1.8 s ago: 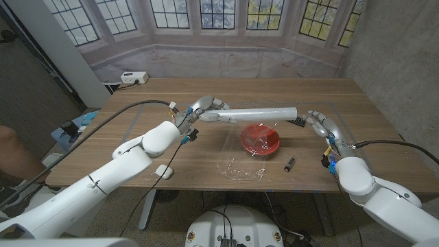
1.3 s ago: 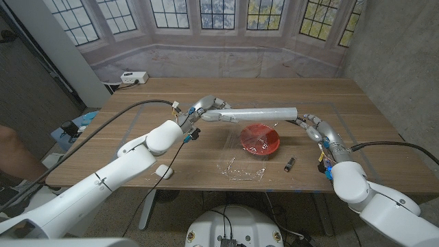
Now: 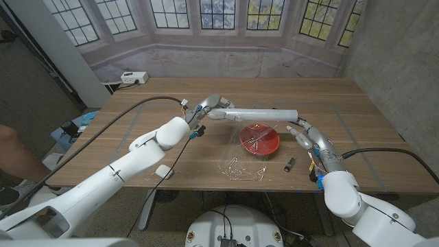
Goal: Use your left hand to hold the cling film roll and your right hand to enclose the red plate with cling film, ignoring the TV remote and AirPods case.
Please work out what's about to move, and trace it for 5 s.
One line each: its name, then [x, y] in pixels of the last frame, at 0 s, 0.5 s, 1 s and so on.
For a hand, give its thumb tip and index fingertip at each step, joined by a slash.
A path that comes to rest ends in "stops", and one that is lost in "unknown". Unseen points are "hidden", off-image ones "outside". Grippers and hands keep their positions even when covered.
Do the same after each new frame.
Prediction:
cling film roll: [254, 115] [255, 115] [256, 114] [260, 113] [265, 113] [269, 114] [273, 114] [281, 115] [288, 116] [284, 114] [278, 113]
left robot hand: [242, 120]/[236, 111] [243, 119]/[237, 111] [244, 118]/[239, 110] [246, 118]/[242, 109] [249, 118]/[247, 108] [250, 119]/[248, 109] [254, 119]/[252, 109] [261, 120]/[259, 109] [267, 121]/[265, 110] [263, 120]/[261, 108] [260, 118]/[257, 107]
right robot hand: [287, 127]/[289, 119] [286, 127]/[289, 119] [285, 128]/[289, 119] [286, 128]/[290, 120] [292, 129]/[296, 121] [304, 132]/[311, 126] [311, 132]/[319, 127] [312, 131]/[321, 126] [312, 129]/[321, 123] [309, 127]/[317, 122] [306, 126]/[313, 120]

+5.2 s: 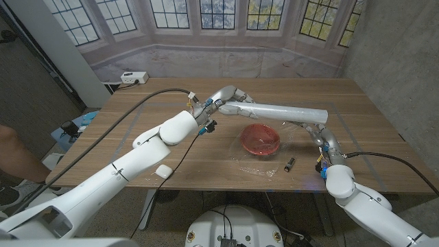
cling film roll: [276, 113] [274, 111] [270, 111] [269, 111] [268, 112] [267, 112] [265, 112] stops
left robot hand: [258, 117]/[256, 107] [257, 116]/[254, 106] [254, 115]/[252, 104] [253, 115]/[251, 104] [252, 115]/[251, 104] [252, 115]/[250, 104] stops
right robot hand: [305, 126]/[311, 120] [301, 125]/[307, 119] [299, 126]/[304, 120] [298, 126]/[302, 121] [296, 127]/[301, 121] [295, 128]/[300, 122] [293, 131]/[298, 123] [292, 131]/[298, 124] [287, 134]/[295, 129] [284, 138]/[293, 133] [279, 141]/[287, 135]

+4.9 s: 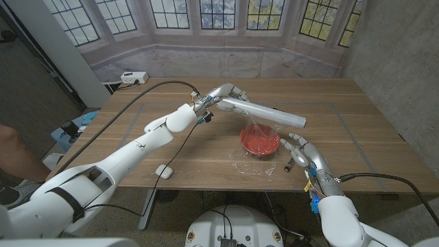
cling film roll: [263, 113] [263, 113] [262, 112] [261, 111] [261, 110] [261, 109] [261, 108] [260, 108] [259, 109] [256, 110] [254, 109]
right robot hand: [281, 140]/[289, 134] [273, 143]/[281, 137] [265, 149]/[274, 141] [259, 156]/[270, 148] [259, 163]/[267, 152] [259, 169]/[266, 157] [259, 174]/[266, 162] [260, 178]/[267, 166] stops

